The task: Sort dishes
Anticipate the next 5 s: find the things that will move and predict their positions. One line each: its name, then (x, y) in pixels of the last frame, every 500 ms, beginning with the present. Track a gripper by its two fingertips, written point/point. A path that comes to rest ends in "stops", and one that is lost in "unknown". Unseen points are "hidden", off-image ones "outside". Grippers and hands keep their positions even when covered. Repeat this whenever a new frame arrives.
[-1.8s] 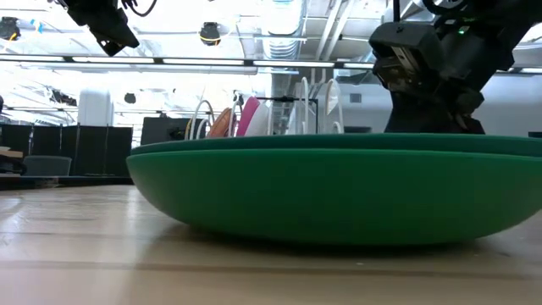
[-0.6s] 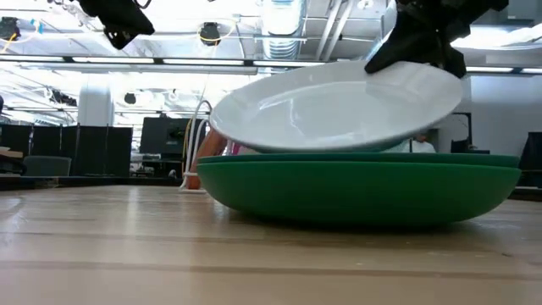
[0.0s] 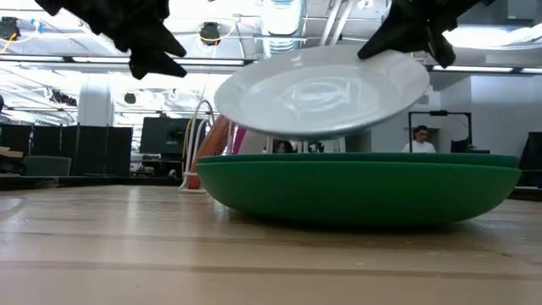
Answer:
white plate: (322, 93) (324, 65) (322, 62) (321, 58) (320, 55) (322, 57) (324, 60) (328, 62) (329, 68) (309, 76) (283, 68)
robot's left gripper: (185, 73)/(184, 55) (217, 64)/(218, 37) (225, 39)/(226, 5) (238, 39)/(243, 6) (260, 54)/(267, 28) (249, 44)/(252, 31) (247, 47)/(249, 40) (247, 53)/(248, 47) (251, 61)/(252, 60) (250, 58)/(250, 58) (249, 41)/(249, 41)
robot's right gripper: (360, 53)/(360, 54) (360, 29)/(360, 30) (356, 13)/(356, 13) (355, 15)/(356, 15) (356, 17)/(356, 17) (357, 19)/(357, 20) (357, 19)/(357, 20) (357, 20)/(358, 20) (357, 20)/(358, 21) outside/(366, 11) outside

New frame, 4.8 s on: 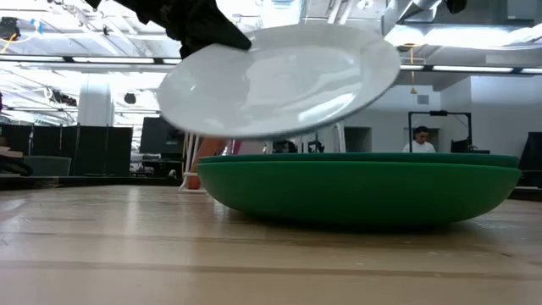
white plate: (279, 82) (289, 46) (296, 15) (286, 2) (297, 2) (303, 3) (307, 3) (307, 4) (279, 1) hidden hidden
robot's left gripper: (248, 44)/(248, 44) (256, 20)/(257, 20) outside outside outside outside (242, 8)/(242, 0) (248, 13)/(249, 11) outside outside outside
robot's right gripper: outside outside outside/(375, 16) outside/(353, 7) outside outside outside outside outside outside outside

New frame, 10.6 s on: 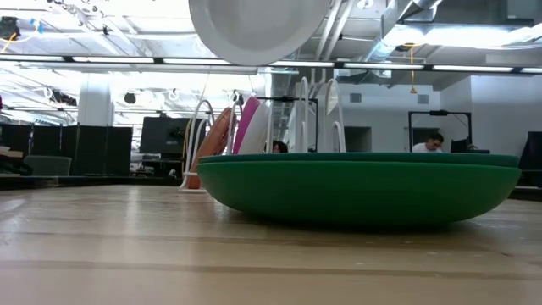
white plate: (260, 3) (267, 18) (273, 25) (275, 18) (274, 13) (276, 13) (289, 17) (333, 27) (343, 16) (345, 11) (346, 10)
robot's left gripper: outside (218, 5)/(218, 5) (228, 2)/(228, 2) outside outside outside outside outside (248, 23)/(254, 15) (251, 23)/(254, 11) (273, 27)/(277, 18)

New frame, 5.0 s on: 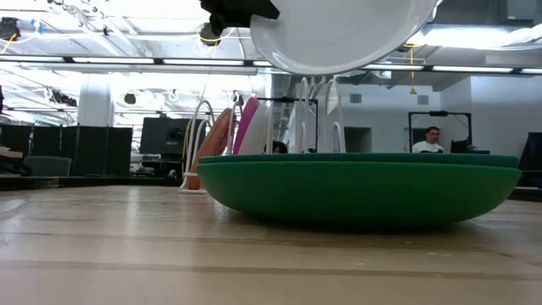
white plate: (346, 10) (342, 13) (322, 3) (304, 7) (295, 2) (279, 2) (272, 7) (265, 28) (265, 40) (275, 69) (279, 93)
robot's left gripper: (273, 27)/(277, 18) (275, 22)/(275, 21) outside outside outside outside outside outside outside (264, 29)/(264, 29) (271, 44)/(271, 44)

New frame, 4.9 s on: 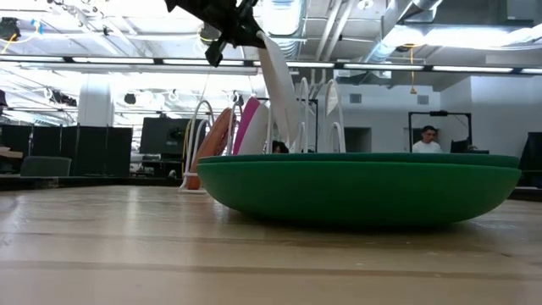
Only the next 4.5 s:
white plate: (279, 90) (283, 103) (285, 121) (285, 122) (290, 132) (293, 137) stops
robot's left gripper: (270, 45)/(270, 45) (275, 55)/(274, 56) (279, 75)/(278, 76) (277, 76)/(277, 77) (278, 75)/(275, 79) (279, 74)/(276, 78) (276, 52)/(274, 55) outside (218, 23)/(216, 17) (183, 95)/(180, 90)

